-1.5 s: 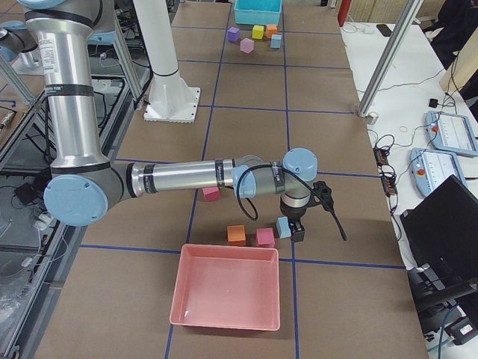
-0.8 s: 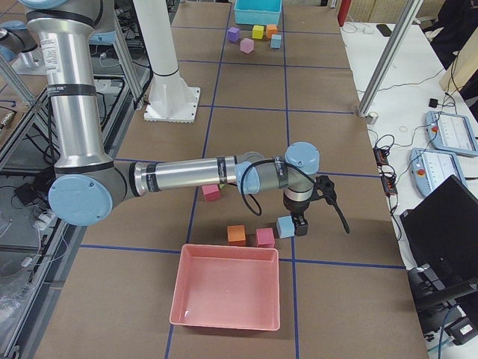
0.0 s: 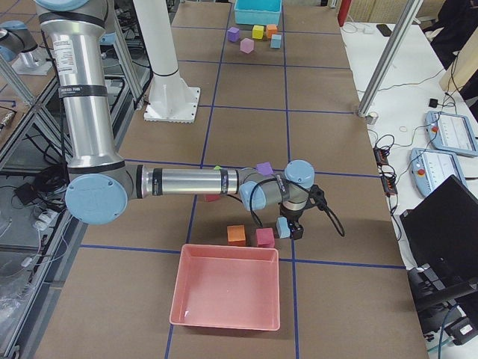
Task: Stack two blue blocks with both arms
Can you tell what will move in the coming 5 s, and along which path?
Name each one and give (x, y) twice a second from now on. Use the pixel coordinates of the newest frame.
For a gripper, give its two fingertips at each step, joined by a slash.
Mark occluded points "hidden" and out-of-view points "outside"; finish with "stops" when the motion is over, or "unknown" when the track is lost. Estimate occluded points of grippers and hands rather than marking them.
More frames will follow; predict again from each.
light blue block: (285, 227) (285, 227) (285, 227) (285, 227) (285, 227) (286, 225) (287, 222) (289, 208) (291, 170) (293, 133) (268, 112)
robot's right gripper: (283, 216)/(293, 237) (284, 210)/(293, 230) (285, 214)/(295, 233) (286, 214)/(296, 233) (285, 217)/(295, 236) (284, 217)/(294, 235) (285, 219)/(291, 232) (293, 209)/(300, 220) (307, 172)/(313, 184) (295, 125)/(297, 135) (268, 106)/(268, 114)

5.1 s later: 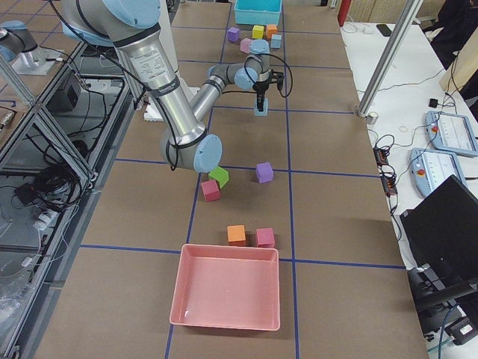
light blue block: (261, 107) (256, 105) (251, 104) (252, 103) (254, 103) (255, 103) (256, 105) hidden hidden (256, 105) (256, 105)
robot's left gripper: outside outside outside outside outside outside outside outside outside (293, 11)/(292, 16) (290, 22)/(288, 29)
robot's right gripper: (262, 104)/(261, 112) (249, 99)/(247, 107) (250, 100)/(250, 107) (254, 102)/(253, 109) (255, 100)/(255, 107) (257, 99)/(256, 107) (257, 97)/(257, 108) (277, 98)/(278, 111) (311, 120)/(313, 138) (321, 159)/(327, 181) (300, 199)/(307, 226)

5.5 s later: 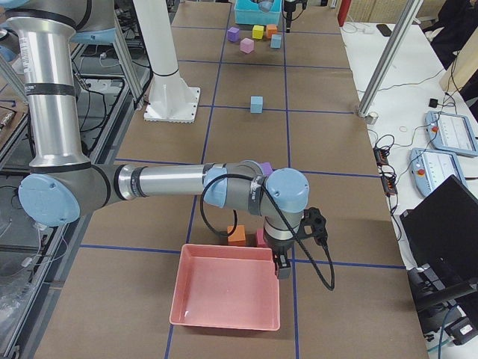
light blue block: (276, 41) (276, 41) (276, 41) (276, 41) (276, 41) (276, 41) (276, 42) (277, 43) (278, 46) (278, 49) (271, 66)
robot's left gripper: (289, 27)/(288, 33) (287, 31)/(285, 37) (284, 34)/(282, 40) (279, 36)/(277, 42) (277, 38)/(275, 44) (276, 41)/(274, 47) (276, 43)/(274, 48) (277, 44)/(275, 48) (281, 44)/(280, 49) (281, 46)/(282, 51) (265, 71)/(266, 77)
robot's right gripper: (273, 240)/(279, 271) (275, 261)/(282, 293) (278, 260)/(283, 291) (279, 259)/(284, 291) (279, 259)/(284, 290) stops

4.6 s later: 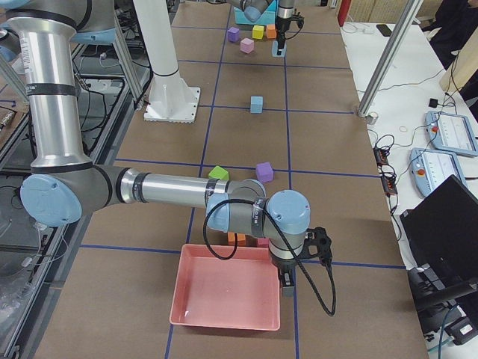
light blue block: (279, 49) (270, 68) (262, 86) (260, 90) (258, 93) stops
robot's left gripper: (279, 50)/(280, 55) (264, 74)/(265, 80) (261, 89)/(261, 96) (257, 96)/(257, 103) (257, 96)/(257, 104) (258, 95)/(257, 103) (258, 95)/(257, 102) (258, 93)/(257, 102) (257, 88)/(256, 98) (265, 63)/(265, 72) (290, 13)/(287, 21)

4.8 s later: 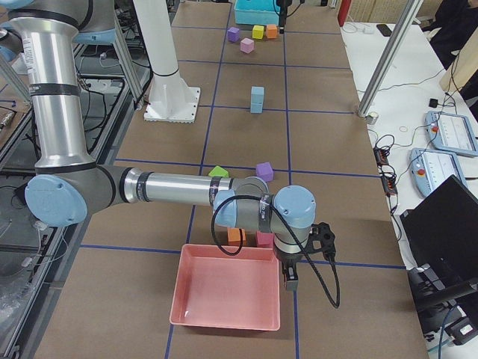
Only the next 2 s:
robot's left gripper: (284, 26)/(282, 35) outside/(293, 2) outside outside outside
robot's right gripper: (284, 253)/(288, 284) (284, 252)/(289, 282) (288, 249)/(294, 279) stops

